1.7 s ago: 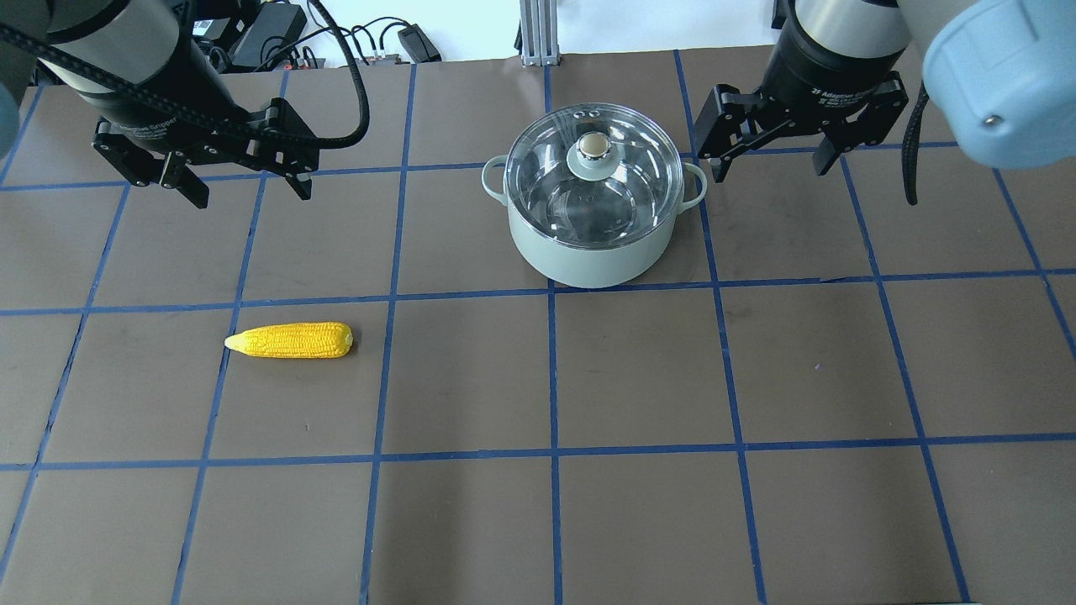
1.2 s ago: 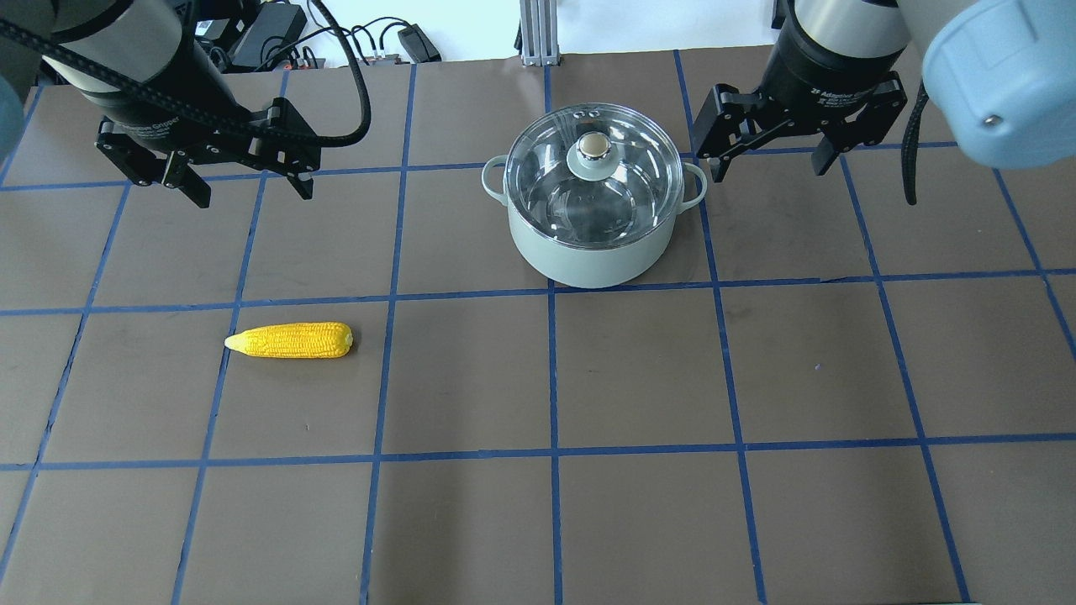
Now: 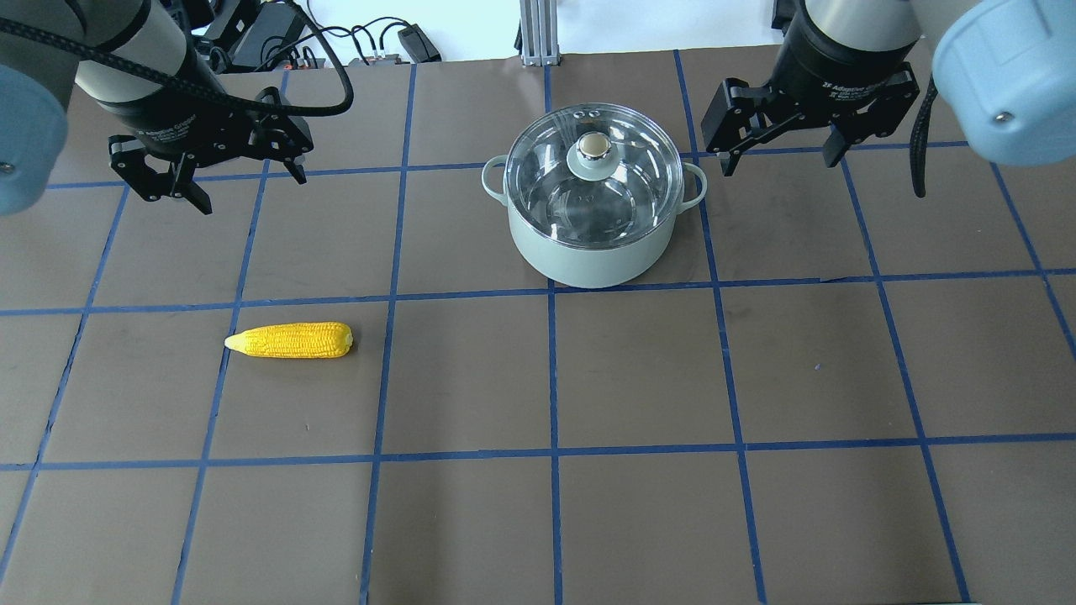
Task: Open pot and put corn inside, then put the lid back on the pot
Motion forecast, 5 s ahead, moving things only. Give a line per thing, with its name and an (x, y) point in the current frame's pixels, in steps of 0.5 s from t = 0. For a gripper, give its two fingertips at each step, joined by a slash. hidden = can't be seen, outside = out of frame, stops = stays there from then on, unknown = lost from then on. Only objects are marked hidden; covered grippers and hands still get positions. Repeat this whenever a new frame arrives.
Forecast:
glass pot lid with knob: (594, 175) (594, 175) (594, 175) (594, 175) (594, 175) (594, 175) (594, 175) (594, 175) (606, 174) (652, 172) (698, 170)
robot's left gripper: (214, 205)/(299, 178) (202, 255)/(271, 206) (186, 274)/(238, 214) (188, 265)/(224, 202) (198, 269)/(231, 208) (239, 322)/(263, 264) (267, 360)/(285, 304) (280, 342)/(291, 287) (287, 359)/(297, 305) (289, 367)/(300, 314) (293, 356)/(299, 321)
robot's right gripper: (732, 169)/(827, 162) (742, 174)/(839, 163) (744, 181)/(841, 171) (738, 172)/(833, 164) (646, 117)/(725, 121) (559, 136)/(625, 141) (559, 150)/(624, 153) (568, 147)/(626, 150) (580, 152)/(615, 153) (591, 123)/(628, 123) (657, 113)/(702, 109)

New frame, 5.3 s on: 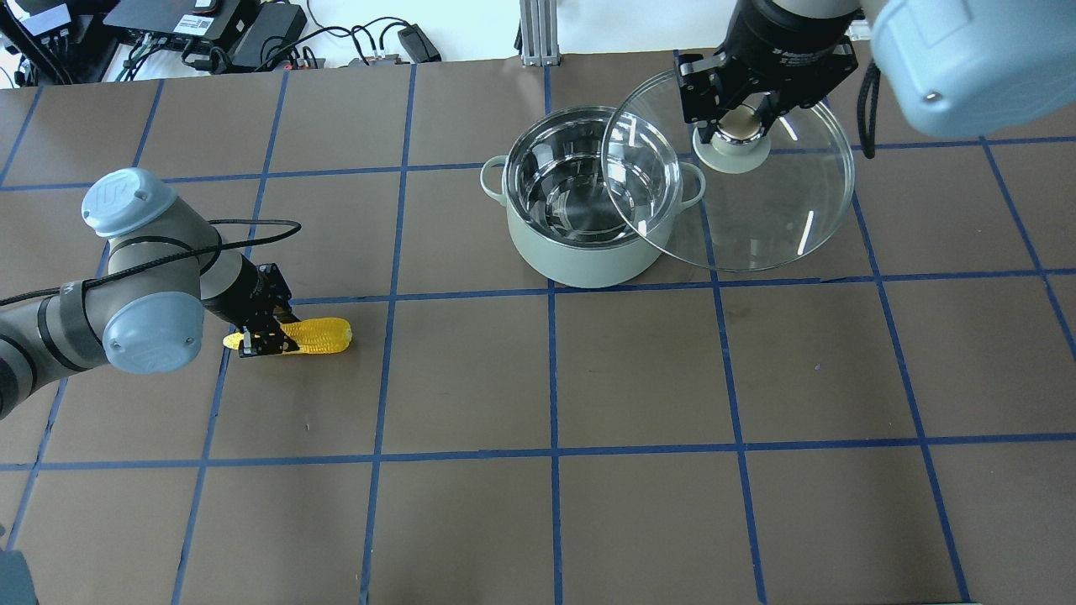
yellow corn cob: (291, 338) (268, 301) (222, 198) (298, 154) (408, 119) (512, 97) (562, 116) (570, 133) (579, 151) (585, 165) (585, 173)
glass pot lid with knob: (728, 168) (771, 186) (787, 189) stops
robot's left gripper: (294, 350)/(298, 325) (277, 324)/(279, 306) (222, 210)/(219, 192) (301, 164)/(298, 145) (432, 123)/(428, 103) (517, 106)/(514, 86) (570, 125)/(566, 106) (587, 138)/(582, 119) (592, 157)/(587, 140) (594, 176)/(588, 158) (594, 183)/(588, 166)
robot's right gripper: (705, 136)/(754, 130) (756, 155)/(809, 150) (768, 154)/(821, 150) stops

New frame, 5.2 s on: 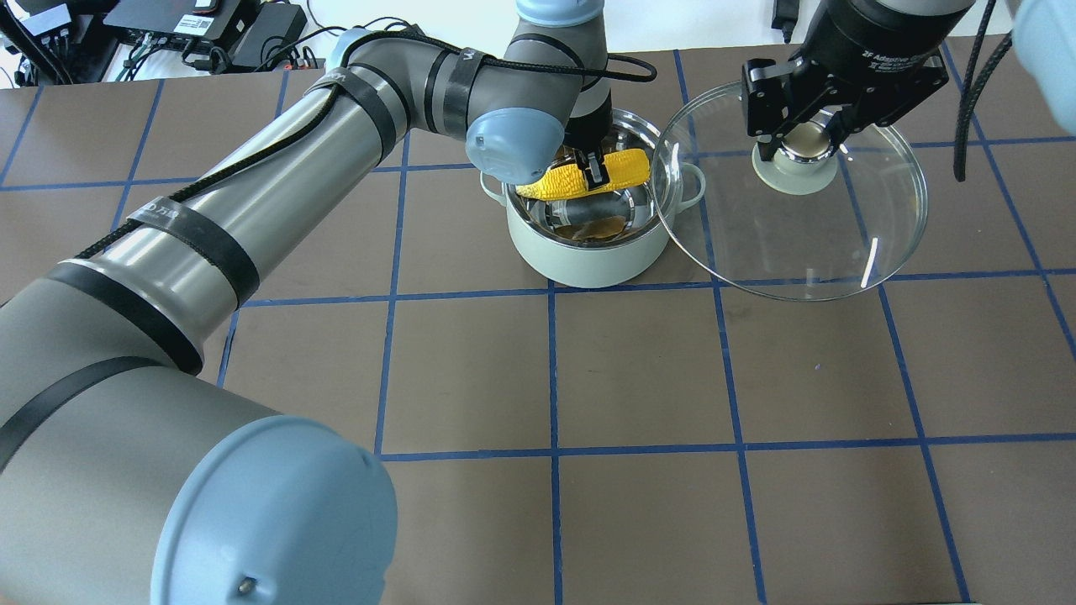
yellow corn cob: (585, 176) (585, 179) (591, 190) stops
glass pot lid with knob: (790, 190) (790, 190) (791, 187) (797, 182) (794, 159) (692, 130) (632, 130) (615, 144) (597, 158) (594, 167) (594, 169)
robot's left gripper: (593, 186)/(588, 169) (593, 188)/(587, 170) (595, 194)/(584, 161) (597, 192)/(580, 139) (580, 165)/(568, 105) (435, 140)/(433, 78) (333, 189)/(356, 127) (303, 184)/(350, 127) (283, 164)/(353, 126) (243, 158)/(328, 139) (237, 164)/(325, 152)
robot's right gripper: (770, 154)/(823, 150) (770, 153)/(824, 150) (770, 151)/(825, 148) (773, 149)/(827, 146) (782, 129)/(836, 129) (691, 81)/(739, 83) (561, 118)/(600, 121) (571, 125)/(607, 127) (581, 131)/(617, 134) (582, 140)/(617, 143) (583, 145)/(618, 148)

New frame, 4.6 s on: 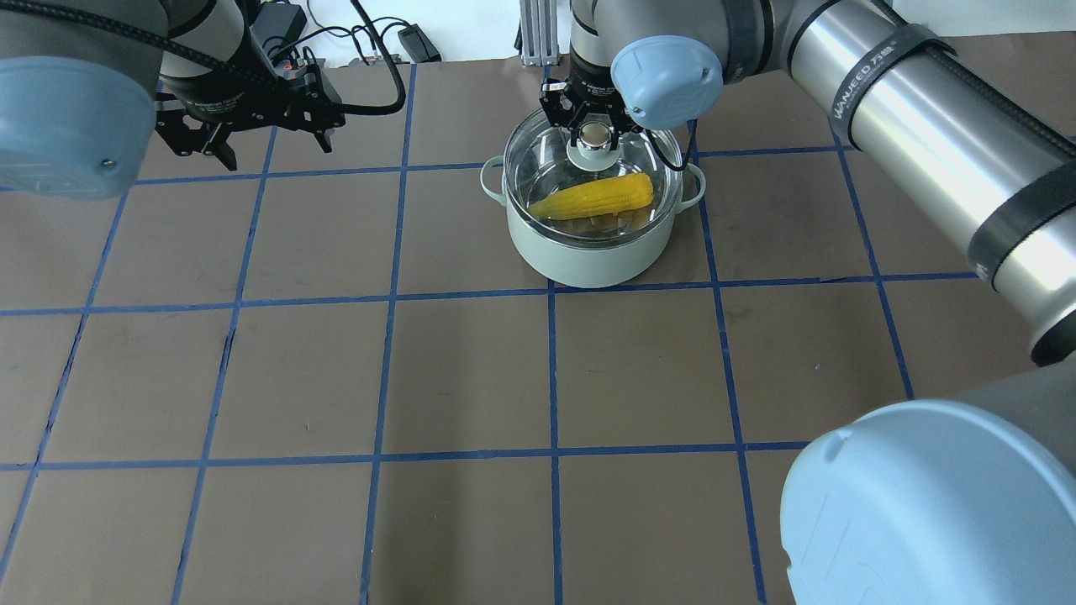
robot's left gripper: (240, 162)/(325, 144) (238, 164)/(325, 152) (250, 158)/(336, 154) (252, 189)/(338, 188) (252, 200)/(339, 198) (263, 202)/(348, 198) (254, 204)/(341, 200) stops
robot's right gripper: (582, 142)/(617, 145) (582, 144)/(618, 147) (582, 146)/(617, 150) (583, 147)/(618, 151) (583, 146)/(618, 151) (584, 150)/(619, 154) (584, 152)/(618, 156) (571, 145)/(627, 153) (572, 127)/(641, 137) (646, 175)/(735, 186) (687, 232)/(789, 238)

